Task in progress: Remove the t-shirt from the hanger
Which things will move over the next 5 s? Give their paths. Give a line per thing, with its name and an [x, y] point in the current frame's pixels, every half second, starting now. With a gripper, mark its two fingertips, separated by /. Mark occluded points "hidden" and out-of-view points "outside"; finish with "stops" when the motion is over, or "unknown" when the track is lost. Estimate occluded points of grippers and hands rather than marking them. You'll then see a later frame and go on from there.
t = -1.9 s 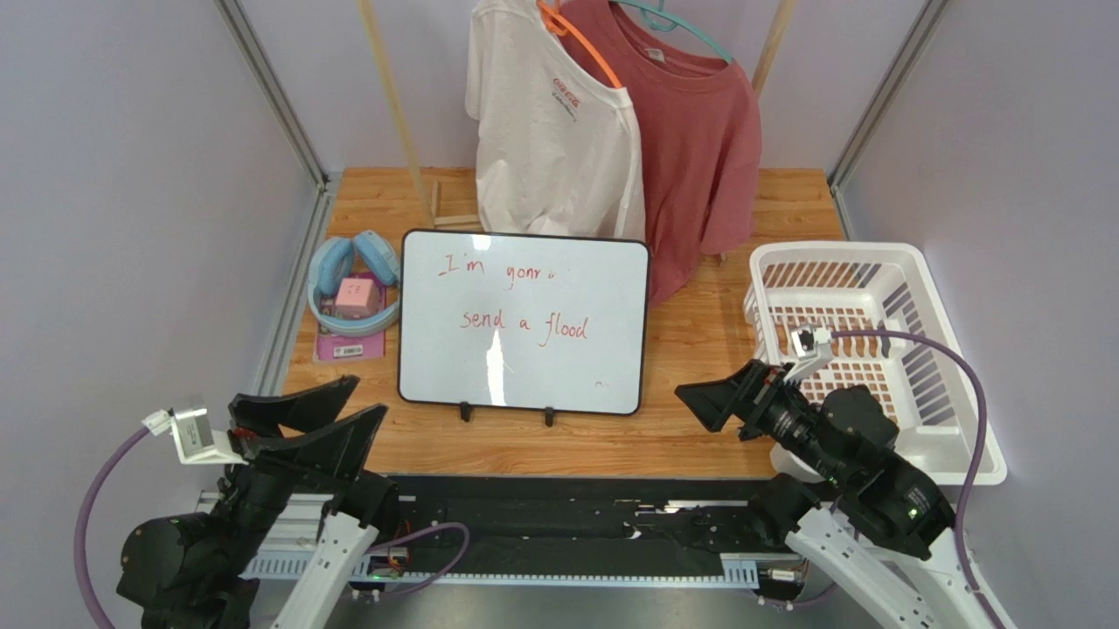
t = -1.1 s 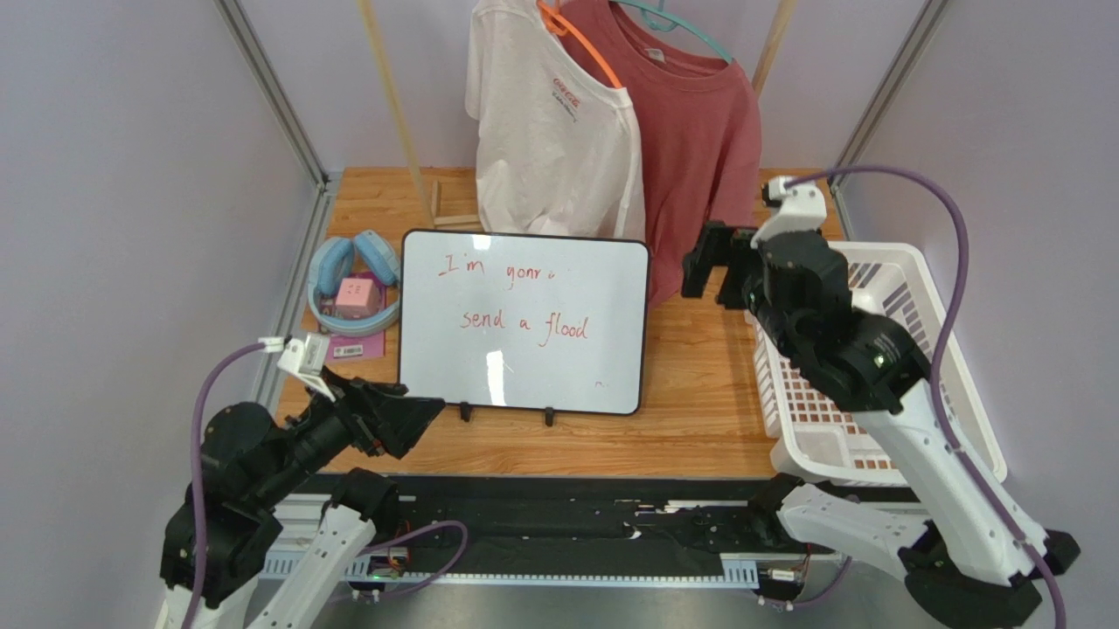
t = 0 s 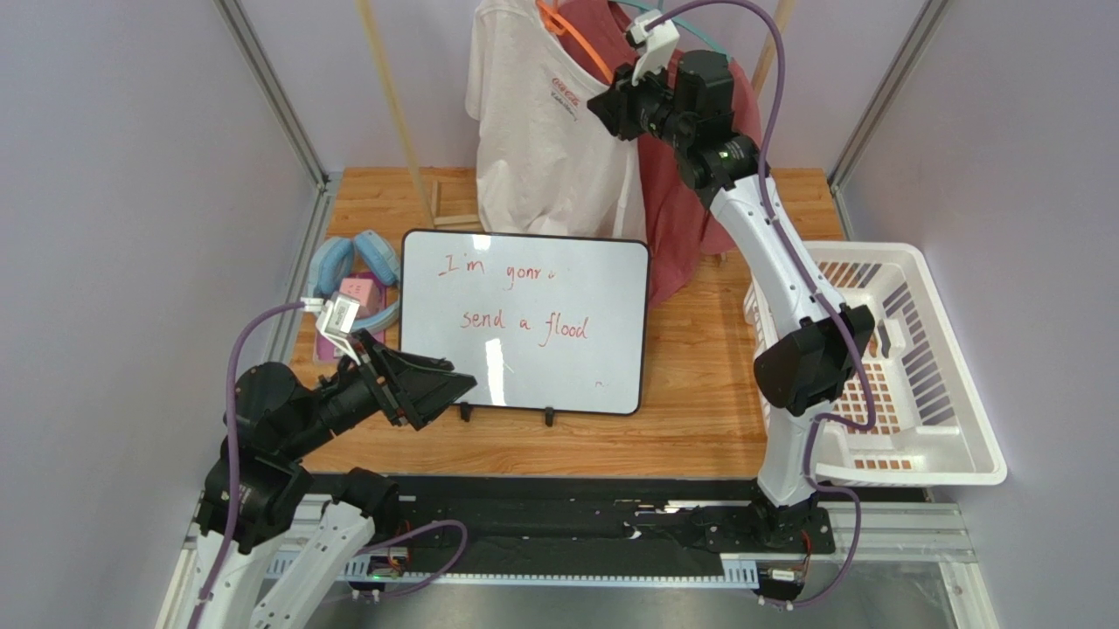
white t-shirt: [551, 140] [547, 138] [524, 129] [506, 123] [502, 132] [516, 151] [527, 172] [532, 182] [534, 185] [539, 189] [551, 188]
orange hanger: [558, 38] [554, 37] [532, 38] [517, 40] [517, 56] [524, 78] [529, 104] [530, 117] [530, 123] [533, 129] [553, 115]
robot's left gripper: [453, 363]/[473, 375] [472, 334]/[492, 339] [482, 320]/[500, 325] [481, 323]/[499, 329] [483, 325]/[501, 330] [498, 224]/[514, 229] [507, 67]/[532, 69] [515, 69]/[542, 71] [535, 65]/[555, 62] [548, 72]/[548, 72] [552, 59]/[552, 59]
robot's right gripper: [596, 102]/[600, 100] [600, 93]/[605, 90] [584, 87]/[588, 85] [570, 93]/[571, 92] [568, 110]/[568, 109] [578, 131]/[580, 128] [590, 155]/[593, 151] [588, 162]/[591, 158] [582, 175]/[585, 171] [589, 180]/[592, 176] [604, 175]/[645, 161]

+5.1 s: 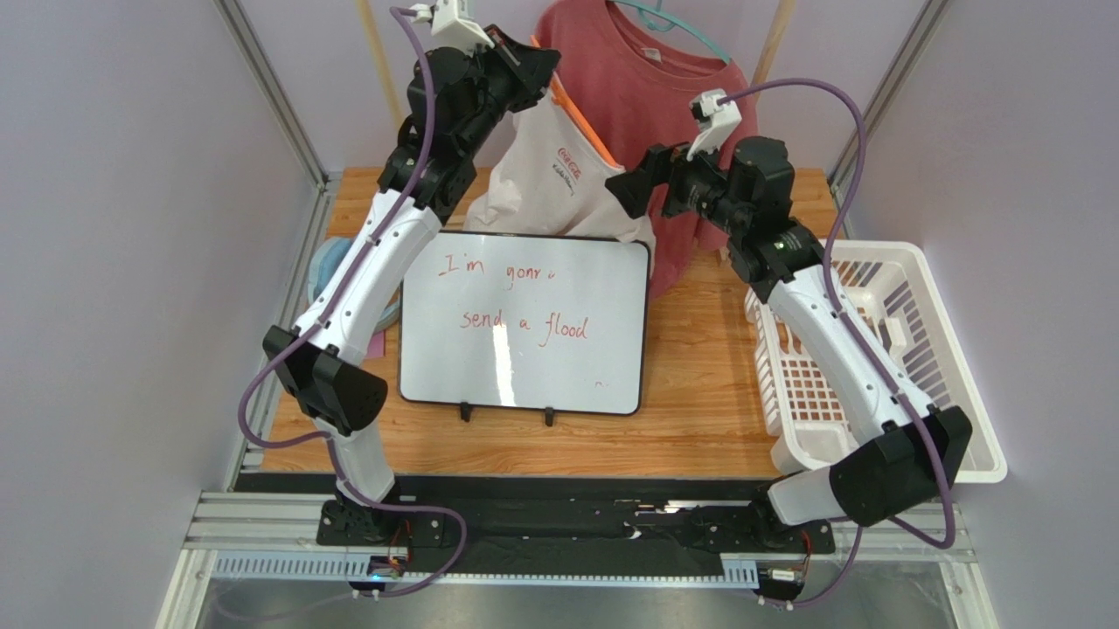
orange hanger: [559, 108] [553, 93] [551, 95] [543, 106] [543, 112] [547, 123] [547, 130] [563, 136] [569, 129] [585, 126] [601, 133]
robot's left gripper: [551, 51]/[551, 51] [533, 29]/[533, 29] [533, 31]/[533, 31] [499, 48]/[499, 48] [474, 20]/[474, 20] [495, 52]/[495, 52] [499, 39]/[499, 39] [540, 41]/[540, 41] [555, 46]/[555, 46] [567, 52]/[567, 52] [543, 87]/[579, 82]
robot's right gripper: [611, 181]/[652, 169] [594, 249]/[629, 228] [595, 231]/[619, 218] [626, 231]/[626, 231] [667, 237]/[667, 237] [634, 173]/[634, 173] [617, 181]/[660, 176] [599, 191]/[641, 162] [558, 220]/[591, 190] [604, 180]/[609, 178] [622, 182]/[628, 179]

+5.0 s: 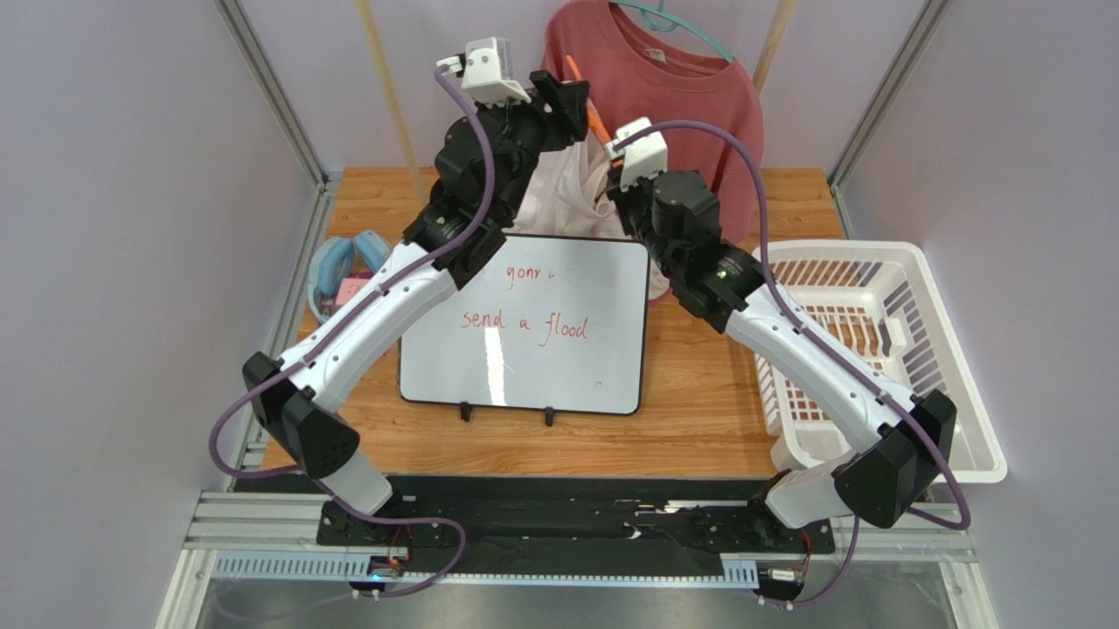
orange hanger: [600, 133] [612, 145] [615, 168] [624, 165] [635, 152] [633, 126] [608, 80] [603, 58] [580, 53] [572, 51] [580, 43]
robot's left gripper: [547, 86]/[582, 80] [527, 112]/[564, 112] [567, 169]/[600, 171] [538, 167]/[575, 163] [549, 160]/[552, 159] [544, 178]/[544, 178] [534, 170]/[534, 170] stops
robot's right gripper: [620, 182]/[626, 180] [630, 177]/[635, 174] [627, 179]/[633, 177] [644, 183]/[650, 181] [678, 182]/[684, 180] [662, 143]/[668, 142] [639, 108]/[643, 109] [655, 86]/[656, 88] [643, 85]/[643, 88] stops

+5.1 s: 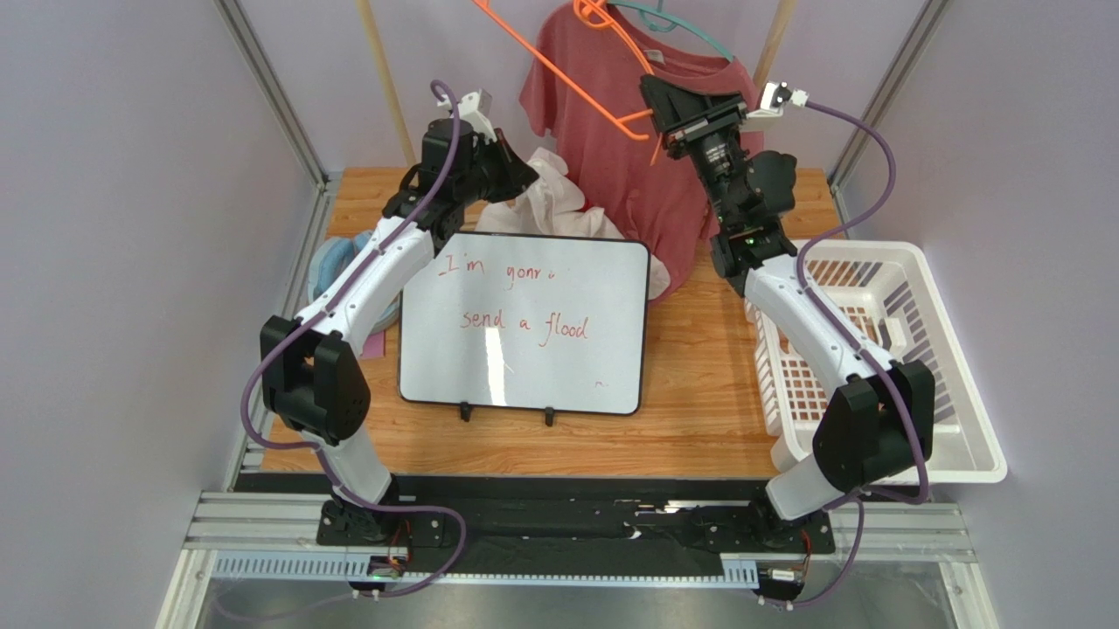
white t-shirt: [558, 215] [558, 215] [558, 215] [559, 216] [568, 217] [586, 217] [609, 216] [649, 218] [718, 209] [791, 181] [858, 163]
orange hanger: [581, 42] [575, 32] [549, 59] [574, 57] [580, 55] stops
red t-shirt: [650, 142] [650, 142] [650, 142] [650, 142] [650, 142] [650, 142] [651, 142] [655, 145] [686, 151] [684, 154] [670, 155]
robot's left gripper: [534, 174]/[534, 174] [534, 176]/[534, 176] [536, 181]/[536, 181] [543, 180]/[543, 180] [554, 180]/[554, 180] [610, 162]/[610, 162] [646, 155]/[646, 155] [647, 171]/[651, 172] [575, 203]/[591, 208] [531, 281]/[544, 288] [501, 294]/[514, 302]
robot's right gripper: [646, 78]/[645, 81] [632, 64]/[632, 66] [590, 85]/[594, 86] [592, 91]/[600, 90] [609, 132]/[667, 122] [626, 205]/[674, 185] [604, 218]/[643, 193] [674, 181]/[674, 181] [766, 145]/[766, 145] [852, 71]/[852, 71] outside

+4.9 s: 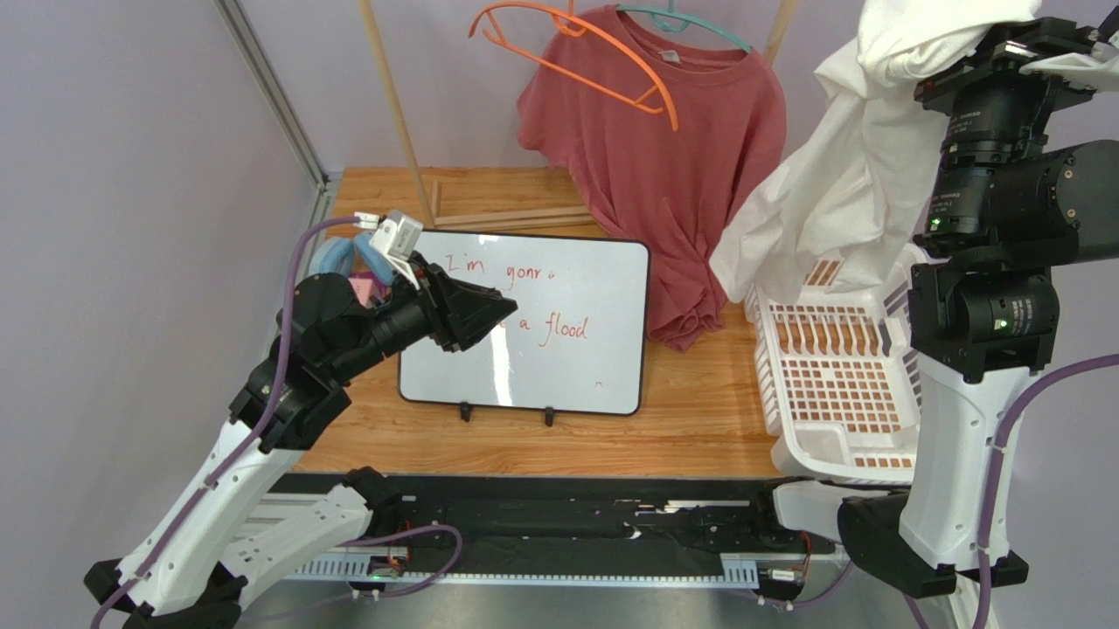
white t-shirt: [857, 154] [871, 227] [831, 313] [825, 357] stops
red t-shirt: [670, 155] [671, 155] [673, 155] [673, 155] [673, 155] [673, 155] [673, 155] [673, 155] [672, 156] [660, 157] [635, 146]
teal hanger: [671, 33] [671, 33] [671, 33] [671, 33] [671, 33] [671, 33] [671, 33] [671, 33] [669, 34] [652, 36] [642, 30]
robot's left gripper: [501, 294]/[515, 302] [510, 298]/[524, 304] [516, 333]/[527, 340] [502, 345]/[509, 354] [485, 353]/[489, 363] [480, 347]/[485, 357] [477, 354]/[483, 362] [474, 354]/[482, 361] [488, 347]/[496, 352] stops
robot's right gripper: outside [966, 114]/[966, 114] [897, 259]/[897, 259] [830, 361]/[830, 361] [811, 366]/[821, 394] [855, 319]/[877, 378] [768, 222]/[808, 242] [767, 94]/[814, 97] [713, 66]/[753, 45] [695, 75]/[698, 72] [685, 71]/[687, 71]

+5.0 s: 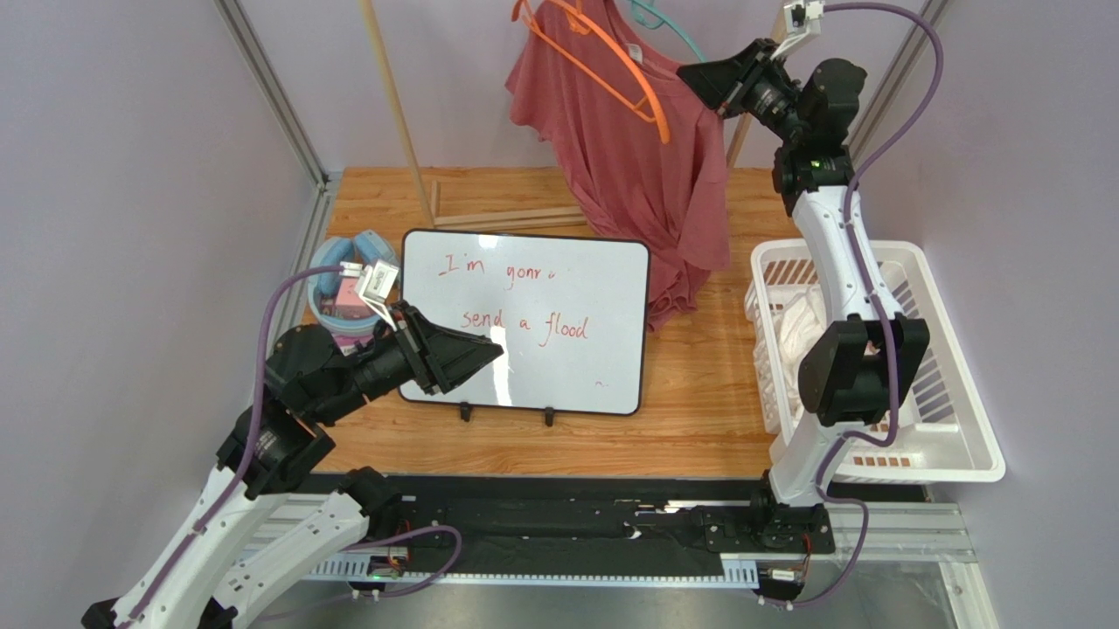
orange hanger: [596, 52] [568, 53] [561, 65] [554, 68] [555, 66] [555, 66] [552, 67] [562, 62] [563, 66] [540, 58] [542, 63]
red t-shirt: [633, 145] [609, 123] [614, 128] [616, 128] [618, 130] [623, 133] [634, 146] [698, 229] [705, 289] stops
teal hanger: [642, 30] [630, 23] [637, 27] [638, 25] [638, 26] [642, 29] [658, 42] [738, 114] [719, 182] [724, 191] [722, 192]
robot's left gripper: [493, 341]/[502, 345] [490, 340]/[499, 344] [487, 343]/[496, 348] [485, 347]/[493, 352] [484, 351]/[492, 356] [485, 352]/[494, 357] [485, 353]/[493, 358] [514, 344]/[523, 348] [610, 288]/[617, 293] [701, 169]/[715, 178] [723, 168]/[748, 176]
robot's right gripper: [684, 69]/[686, 69] [679, 61]/[678, 63] [691, 71]/[689, 73] [694, 66]/[692, 68] [691, 68]/[689, 70] [690, 66]/[688, 68] [714, 83]/[713, 85] [762, 162]/[765, 163] [734, 222]/[738, 223] [739, 233]/[743, 234] [734, 237]/[738, 238]

